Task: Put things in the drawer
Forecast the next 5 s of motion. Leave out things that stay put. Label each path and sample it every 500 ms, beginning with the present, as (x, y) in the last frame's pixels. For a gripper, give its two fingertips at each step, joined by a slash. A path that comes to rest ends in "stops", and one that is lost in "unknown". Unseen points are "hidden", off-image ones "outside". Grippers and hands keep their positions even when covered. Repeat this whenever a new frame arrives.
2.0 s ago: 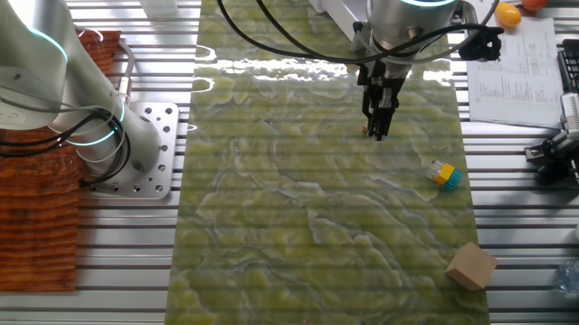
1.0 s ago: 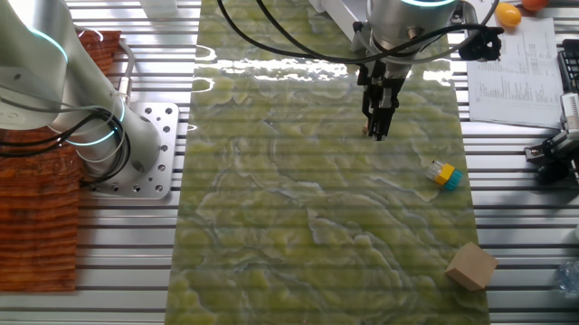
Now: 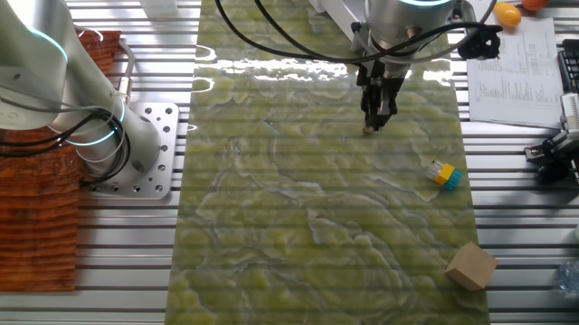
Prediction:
gripper: (367, 101)/(369, 124) (368, 110)/(369, 113) (367, 107)/(367, 107) (361, 106)/(361, 106) (368, 117)/(368, 117) (376, 116)/(376, 116) (380, 116)/(380, 116) (382, 119)/(382, 119) (372, 113)/(383, 125) (366, 115)/(378, 127) (365, 117)/(377, 129)

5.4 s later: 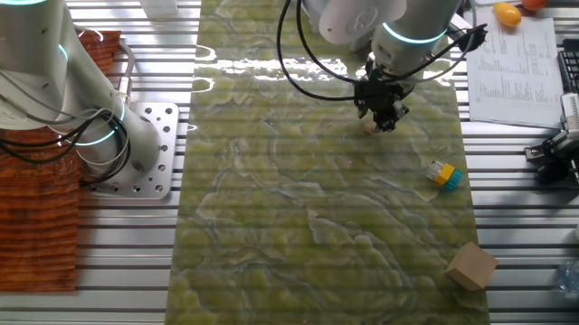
small wooden cube: (369, 127) (368, 126) (367, 128) (371, 125) (380, 109) (388, 78) (394, 55) (397, 43) (396, 40) (380, 15) (375, 6)
gripper: (364, 118)/(376, 129) (363, 122)/(372, 130) (365, 126)/(372, 131) (369, 123)/(374, 128) (376, 109)/(381, 114) (384, 77)/(388, 83) (393, 47)/(397, 53) (395, 42)/(399, 48) (391, 35)/(396, 41) (373, 9)/(377, 15) (371, 8)/(374, 13)

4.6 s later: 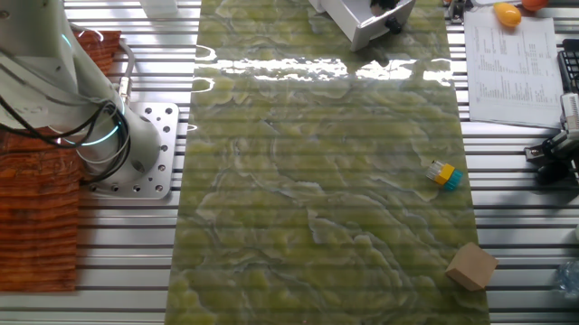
gripper: (373, 9)/(377, 15) (371, 8)/(374, 13) outside/(368, 2) outside outside outside/(369, 0) outside/(375, 3) (377, 4)/(389, 15) (388, 24)/(390, 26) (386, 37)/(386, 37) (384, 37)/(384, 37)

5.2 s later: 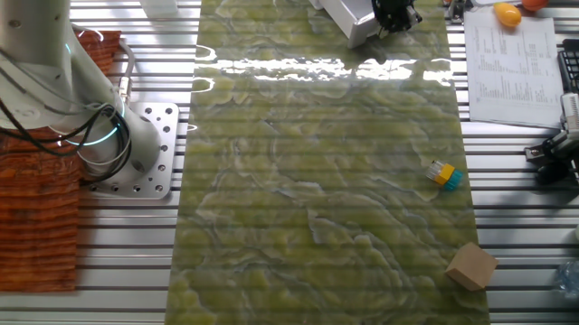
gripper: (381, 37)/(381, 37) (380, 37)/(380, 37) (379, 46)/(379, 46) (379, 56)/(379, 56) (377, 48)/(377, 48) (374, 43)/(374, 43) (376, 44)/(376, 44) (381, 48)/(385, 51) (382, 51)/(390, 53) stops

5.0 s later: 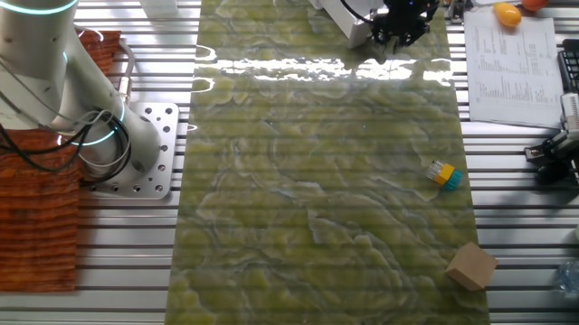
gripper: (382, 52)/(390, 53) (378, 52)/(395, 51) (386, 41)/(403, 38) (388, 35)/(404, 31) (388, 34)/(403, 29) (388, 33)/(403, 27) (389, 35)/(402, 28) stops

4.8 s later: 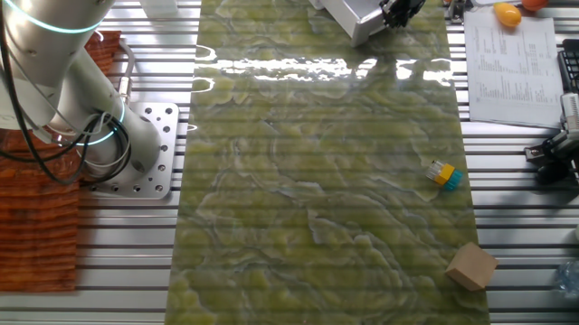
white drawer with black knob: (364, 11) (364, 11) (363, 9) (363, 8) (362, 7) (361, 6) (360, 5) (359, 5) (357, 4) (354, 3) (353, 2)
gripper: (391, 32)/(398, 28) (391, 31)/(398, 27) (390, 28)/(397, 24) (390, 26)/(397, 22) (390, 24)/(396, 20) (389, 22)/(396, 18) (388, 20)/(395, 15) (387, 17)/(394, 13) (386, 16)/(392, 12) (381, 14)/(387, 10) (379, 12)/(386, 8)

